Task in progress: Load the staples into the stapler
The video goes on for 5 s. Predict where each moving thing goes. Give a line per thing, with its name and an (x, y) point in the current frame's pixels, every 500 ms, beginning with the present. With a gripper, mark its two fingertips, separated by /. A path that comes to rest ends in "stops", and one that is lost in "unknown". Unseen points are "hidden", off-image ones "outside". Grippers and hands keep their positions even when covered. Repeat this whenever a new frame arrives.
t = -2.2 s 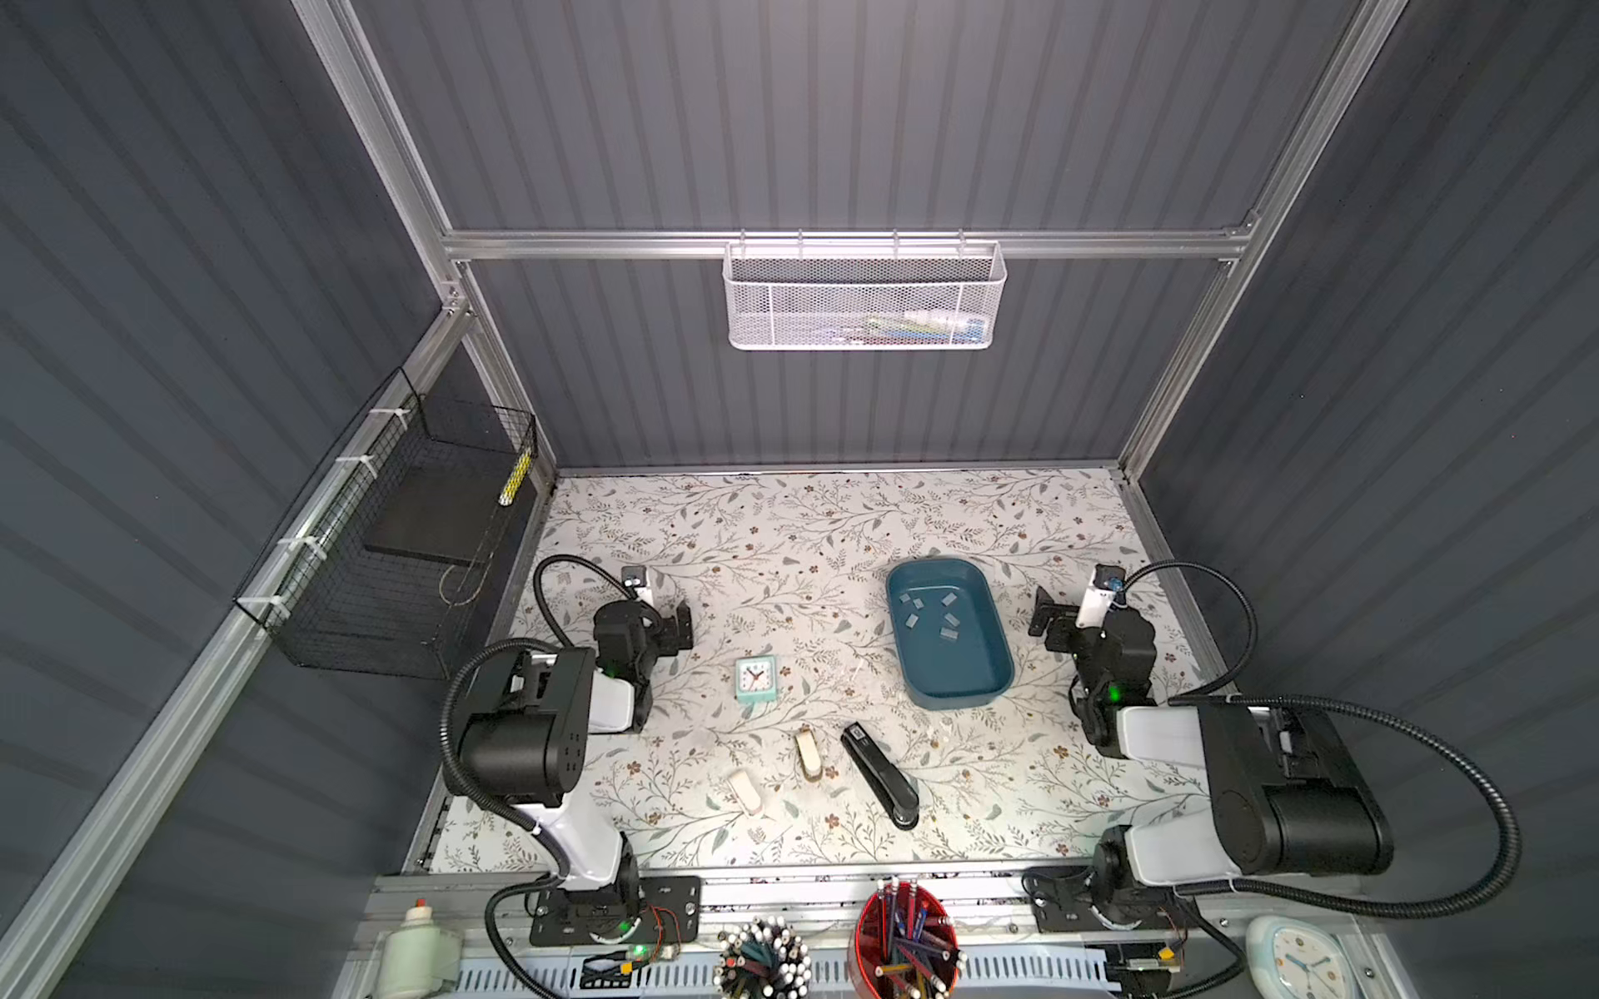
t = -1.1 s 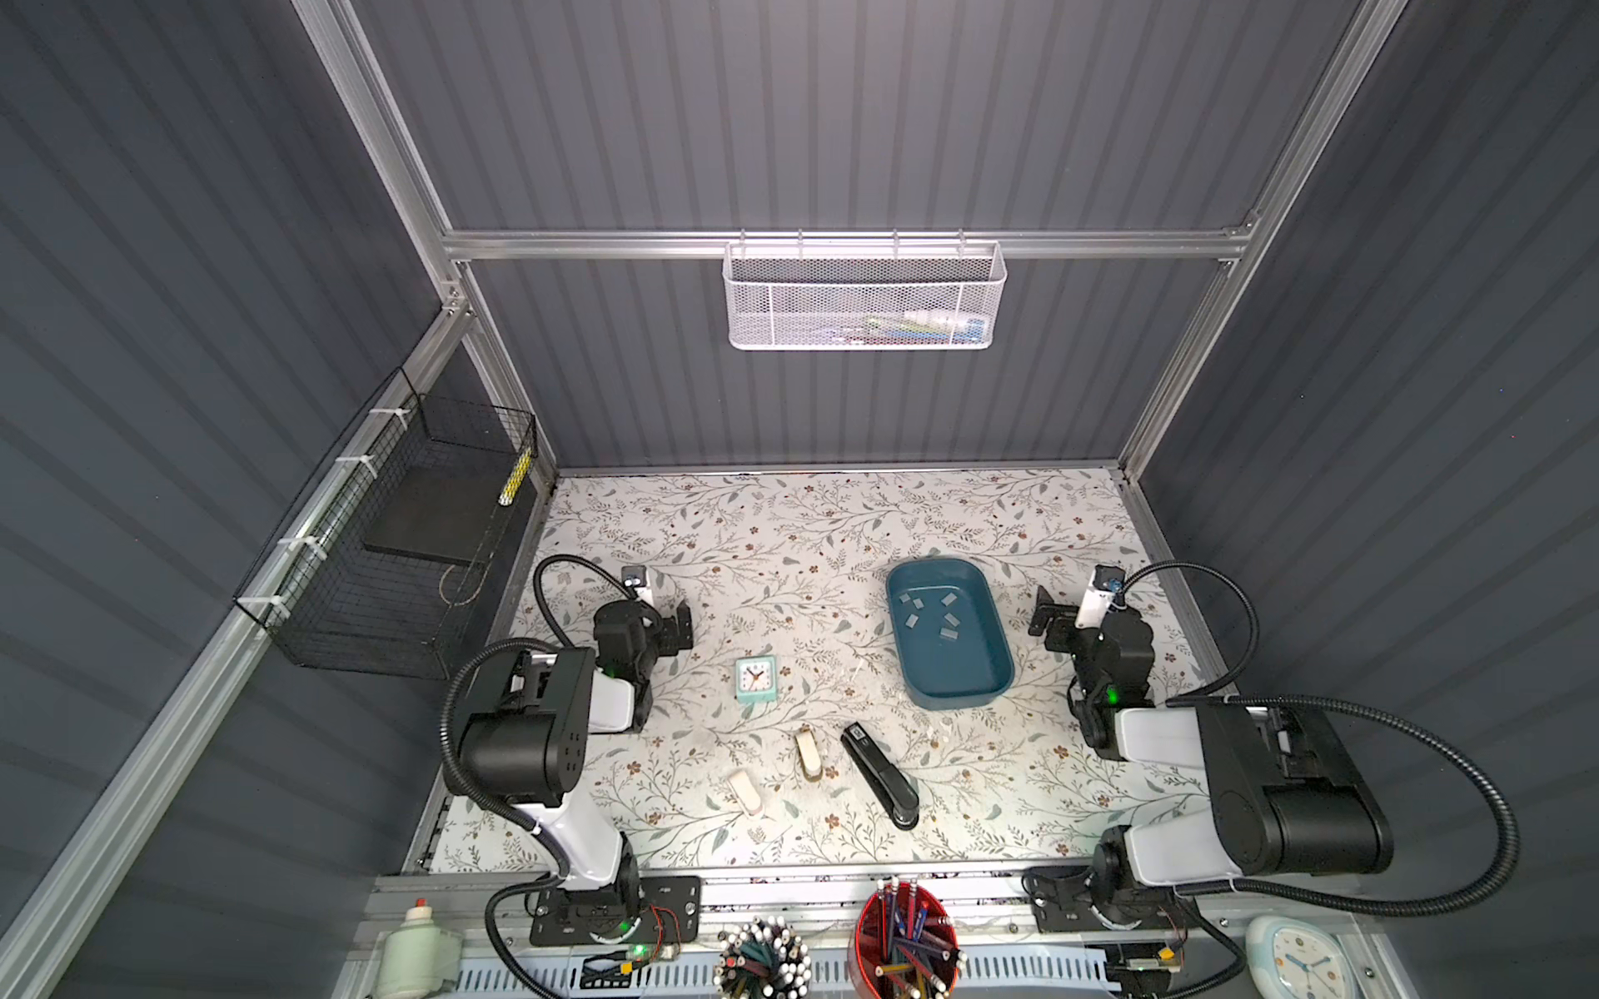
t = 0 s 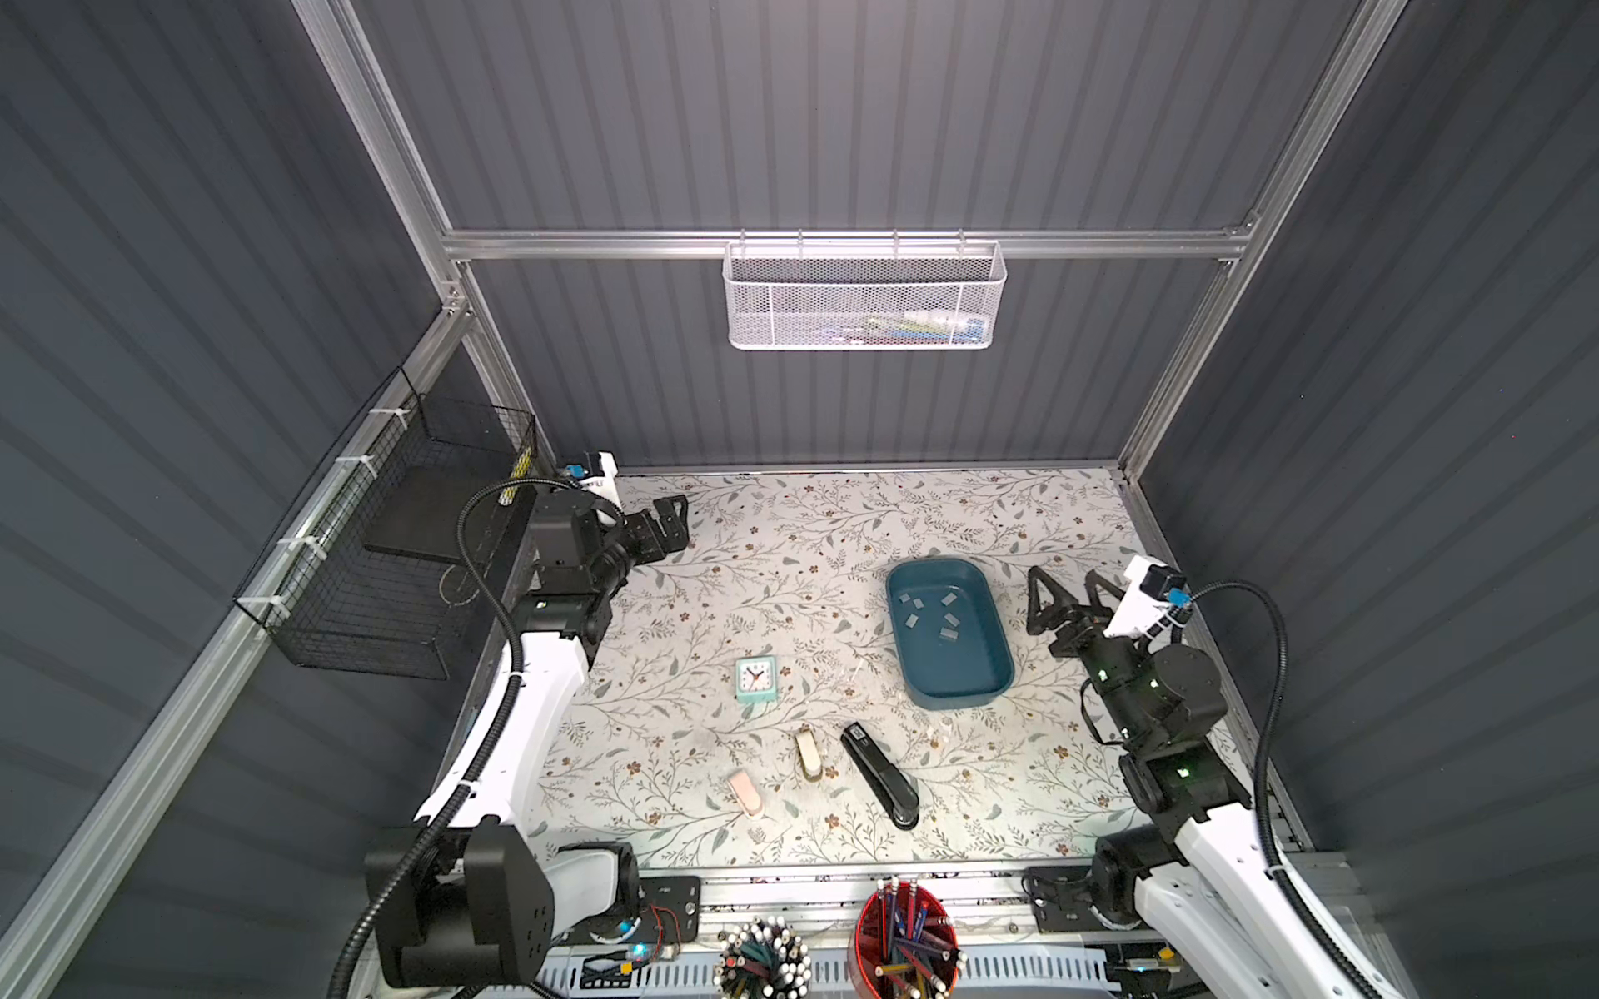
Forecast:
black stapler: (879, 774) (879, 774) (879, 774) (879, 774) (879, 774) (879, 774) (881, 779) (875, 754) (864, 668) (860, 651) (858, 648)
robot's left gripper: (625, 514)/(684, 500) (729, 489)/(764, 522) (876, 651)/(863, 685) (918, 746)/(895, 777) (927, 758)/(904, 787) (912, 759)/(889, 788) (908, 775)/(888, 799) (898, 763)/(886, 779) (876, 626)/(875, 646) stops
robot's right gripper: (1032, 569)/(1086, 574) (1009, 597)/(1060, 604) (1025, 602)/(1078, 616) (1030, 599)/(1084, 614) (1032, 601)/(1084, 614) (1031, 601)/(1084, 615) (1031, 602)/(1083, 615) (1033, 603)/(1083, 618) (974, 618)/(1000, 616) (938, 667)/(951, 647) (916, 657)/(925, 638)

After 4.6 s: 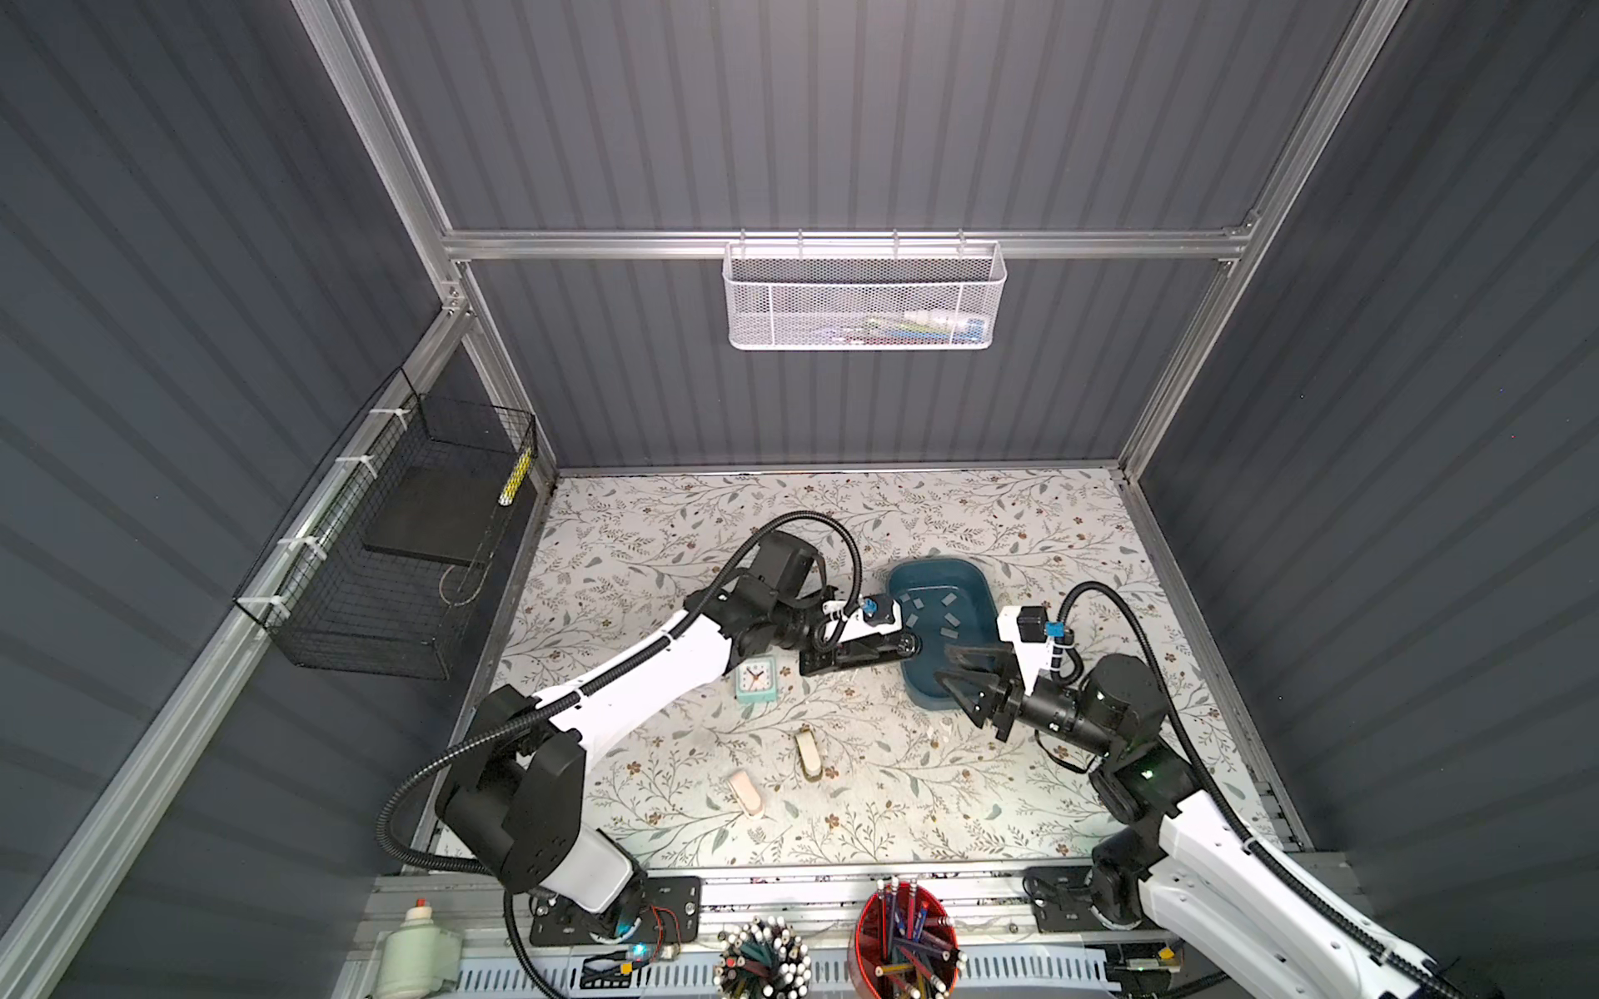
robot's left gripper: (874, 634)/(875, 653) (880, 628)/(881, 648) (879, 633)/(878, 652) (877, 632)/(877, 652) (878, 636)/(876, 656) (867, 626)/(866, 647) (866, 619)/(866, 641) (871, 623)/(870, 644) (891, 628)/(888, 658) (892, 623)/(891, 644) (844, 597)/(844, 617)
robot's right gripper: (935, 672)/(947, 651) (914, 652)/(923, 633) (899, 649)/(907, 633) (890, 656)/(899, 636) (891, 657)/(907, 631) (906, 630)/(919, 624) (899, 625)/(907, 625) (887, 630)/(889, 630) (885, 636)/(888, 637) (892, 632)/(895, 633) (931, 630)/(939, 633)

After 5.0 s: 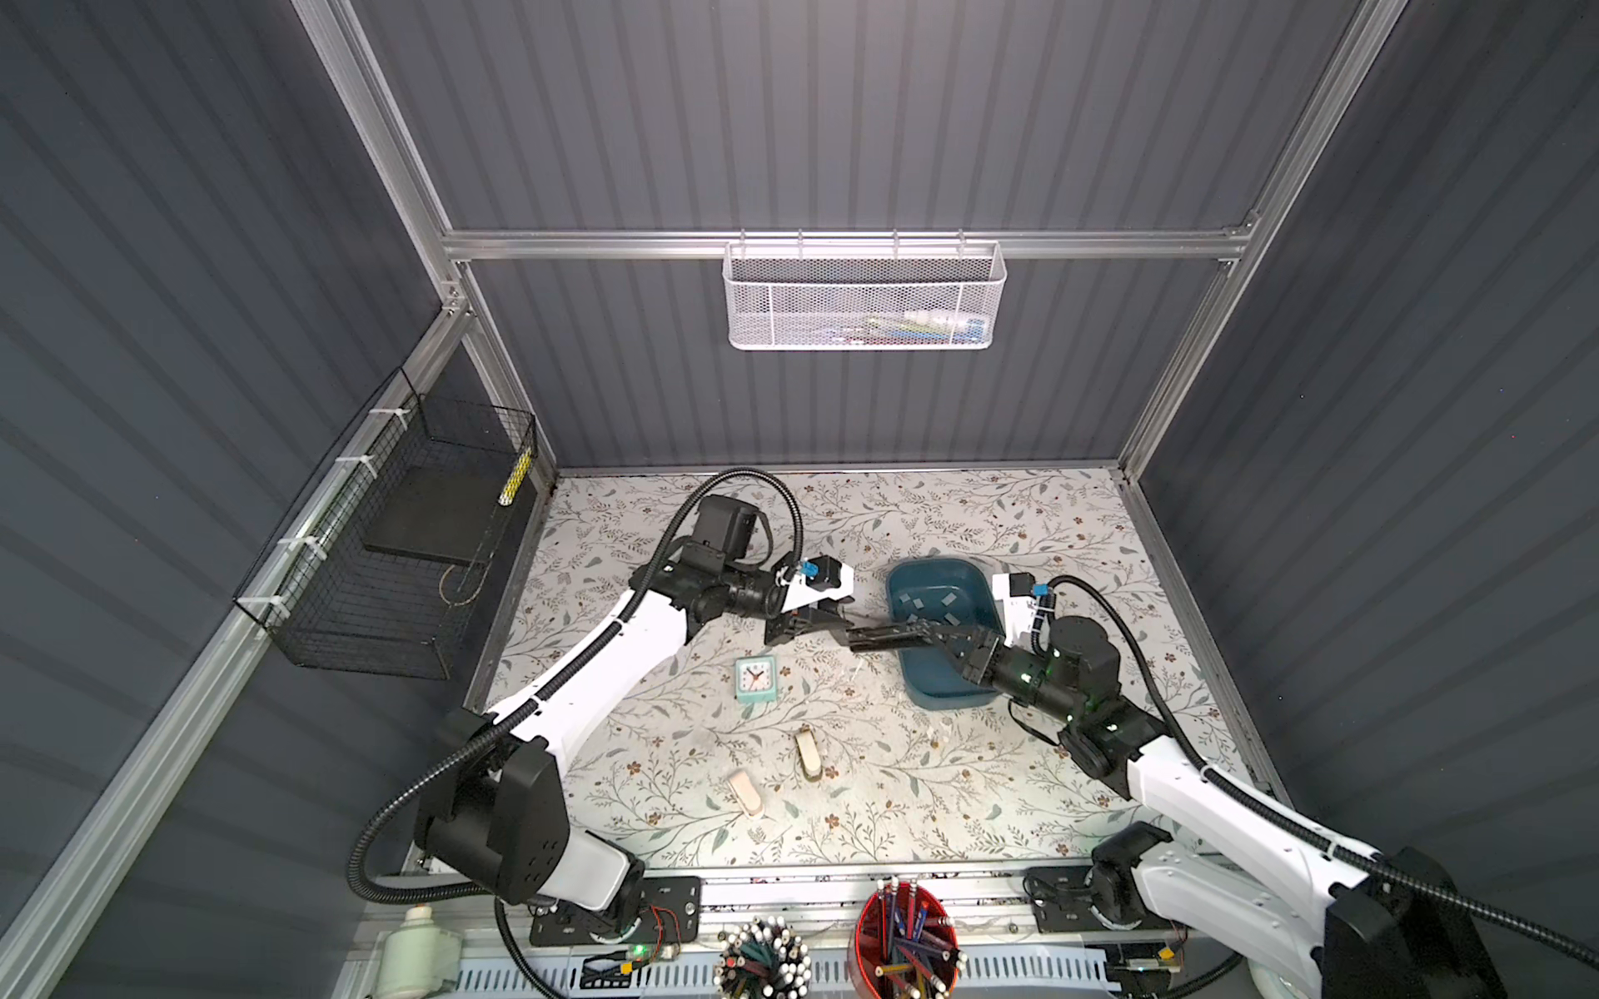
robot's right gripper: (930, 631)/(936, 633) (943, 629)/(954, 622) (878, 607)/(882, 602) (858, 632)/(861, 628) (891, 641)/(914, 629) (877, 610)/(896, 609) (871, 611)/(873, 611) (893, 629)/(903, 631) (892, 611)/(905, 609) (888, 608)/(902, 598) (861, 620)/(875, 600)

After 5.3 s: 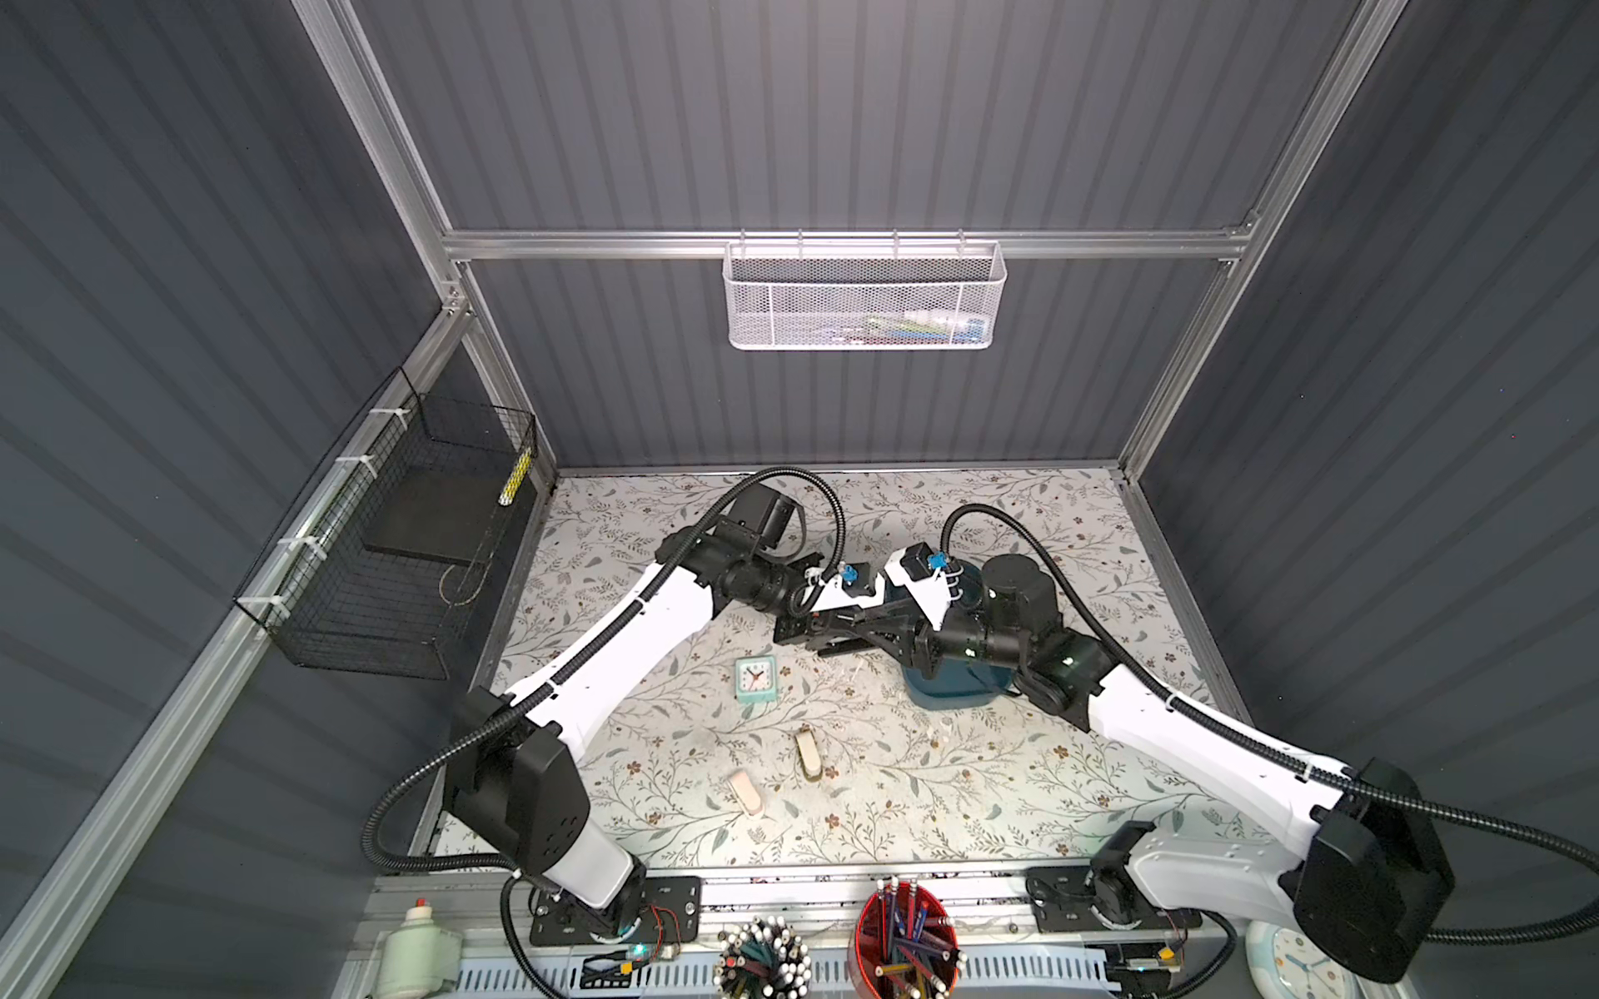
black stapler: (839, 632) (837, 633) (833, 634) (824, 634) (824, 649) (830, 667) (840, 683) (848, 661) (835, 652) (839, 640) (848, 625)
robot's left gripper: (860, 614)/(858, 634) (855, 610)/(852, 631) (848, 604)/(846, 625) (833, 595)/(831, 616) (776, 598)/(775, 619) (775, 605)/(776, 626) (726, 532)/(736, 563) (733, 462)/(751, 501) (718, 330)/(756, 387) (800, 492)/(795, 550) (813, 601)/(797, 651)
robot's right gripper: (857, 631)/(866, 616) (860, 645)/(869, 627) (854, 655)/(865, 636) (856, 654)/(862, 644) (883, 681)/(888, 672) (906, 688)/(913, 678) (888, 707)/(895, 700) (884, 678)/(893, 674) (857, 685)/(866, 682) (881, 684)/(889, 681) (881, 665)/(889, 663)

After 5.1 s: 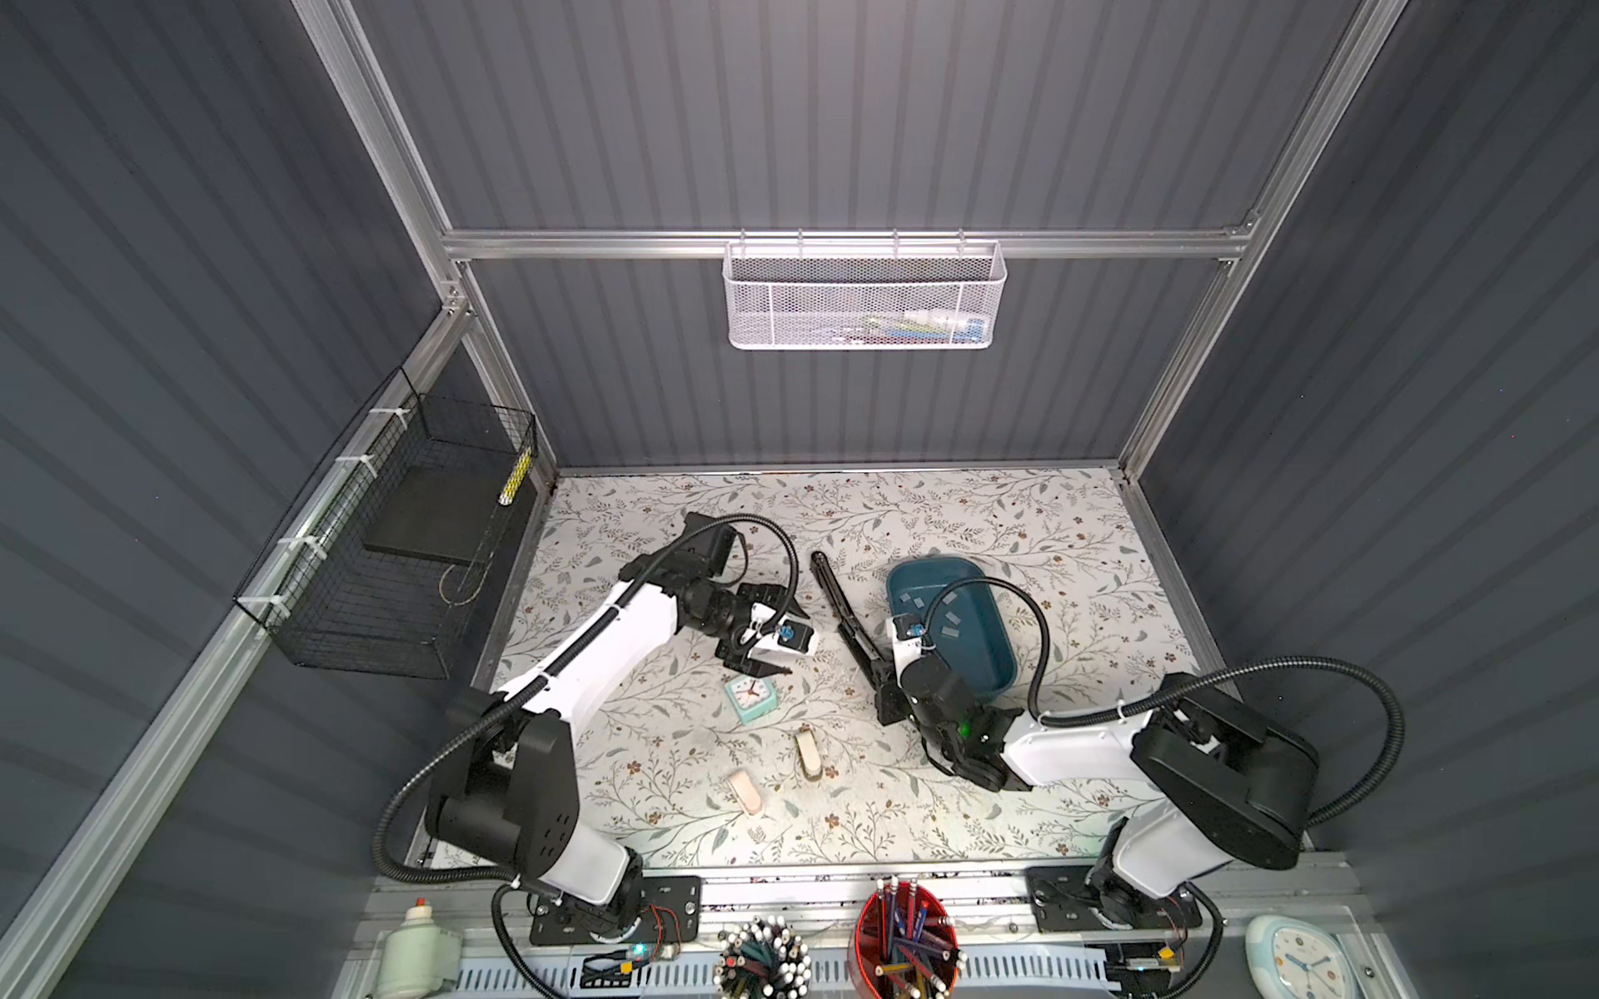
small cream stapler: (809, 752) (809, 752) (809, 752) (809, 752) (809, 752) hidden hidden hidden (876, 639) stops
robot's left gripper: (808, 620)/(790, 670) (822, 660)/(798, 706) (840, 696)/(809, 735) (830, 716)/(797, 752) (831, 740)/(798, 772) (825, 751)/(807, 768) (845, 659)/(840, 674) (862, 620)/(861, 635) (870, 621)/(870, 637) (875, 624)/(875, 641) (891, 631)/(890, 649)
robot's right gripper: (873, 664)/(882, 661) (861, 651)/(889, 642) (940, 618)/(977, 615) (946, 633)/(987, 630) (948, 636)/(991, 633) (947, 635)/(995, 633) (949, 625)/(1000, 626) (902, 625)/(924, 623) (886, 624)/(901, 625) (889, 625)/(896, 626) (896, 637)/(908, 637)

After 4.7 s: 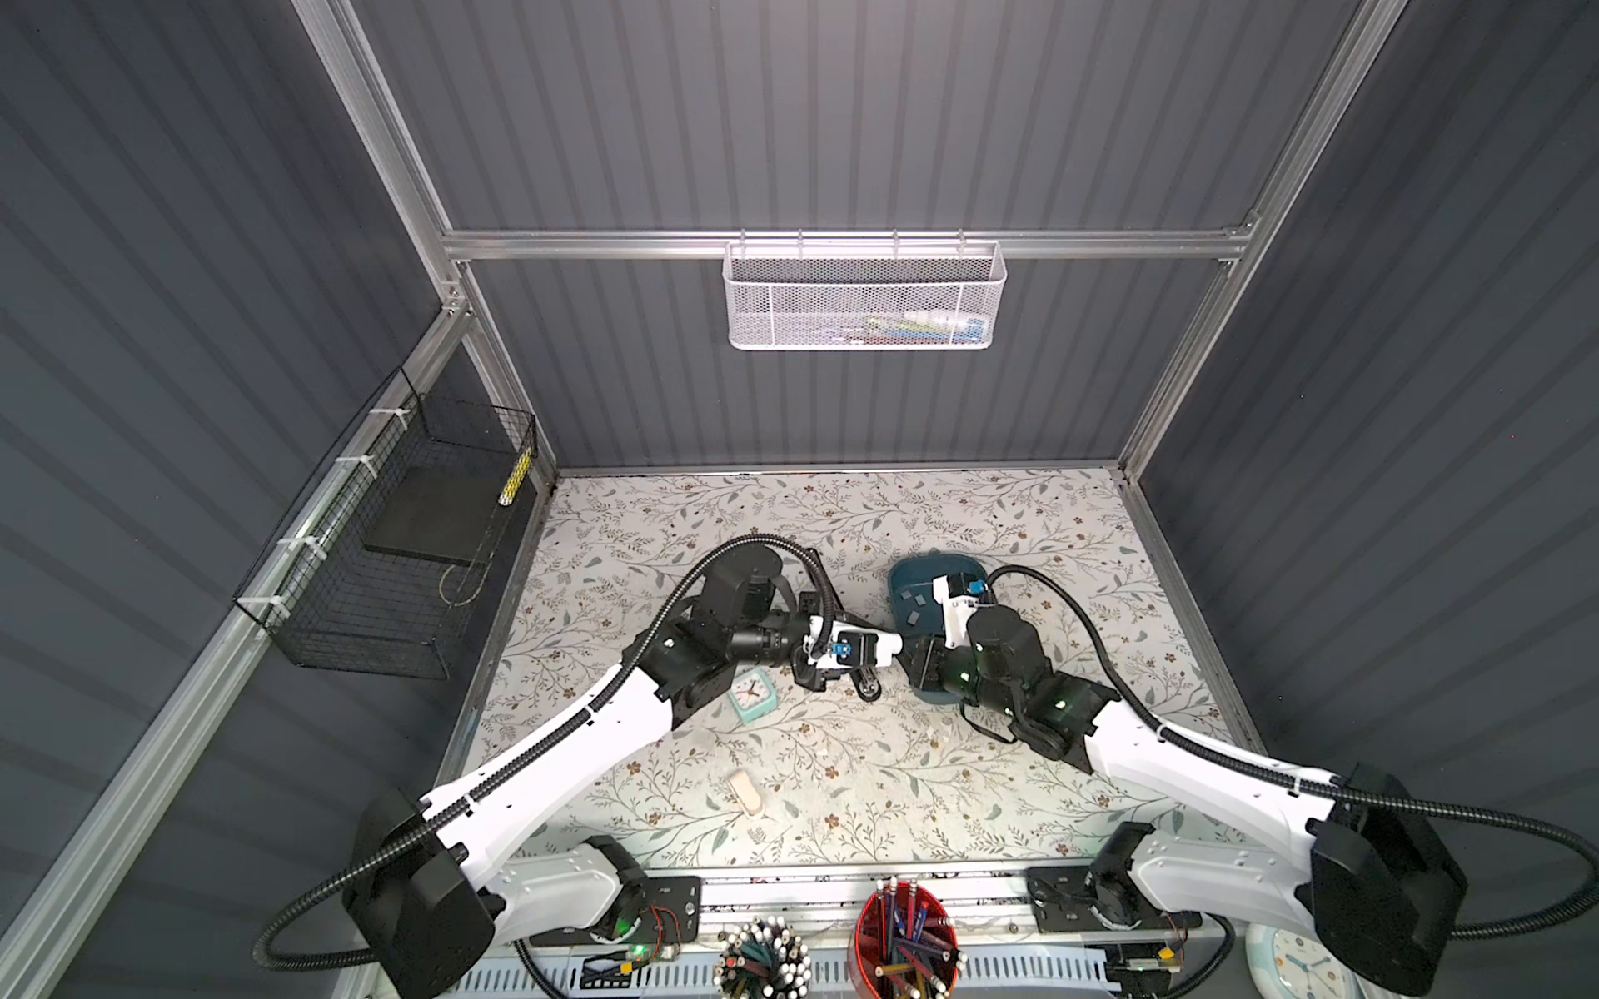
robot's left gripper: (889, 631)/(888, 649) (891, 627)/(890, 646) (891, 627)/(891, 645) (893, 640)/(891, 659) (891, 652)/(887, 671) (891, 664)/(887, 683) (892, 666)/(887, 685) (844, 547)/(865, 605) (763, 565)/(779, 624) (750, 668)/(737, 726) (745, 720)/(720, 771)
robot's right gripper: (890, 642)/(897, 643) (911, 629)/(946, 627) (900, 640)/(939, 598) (869, 701)/(883, 645) (868, 699)/(882, 648) (875, 689)/(891, 644) (869, 680)/(875, 660) (885, 644)/(896, 631) (829, 654)/(842, 647) (818, 680)/(831, 673) (824, 667)/(837, 661)

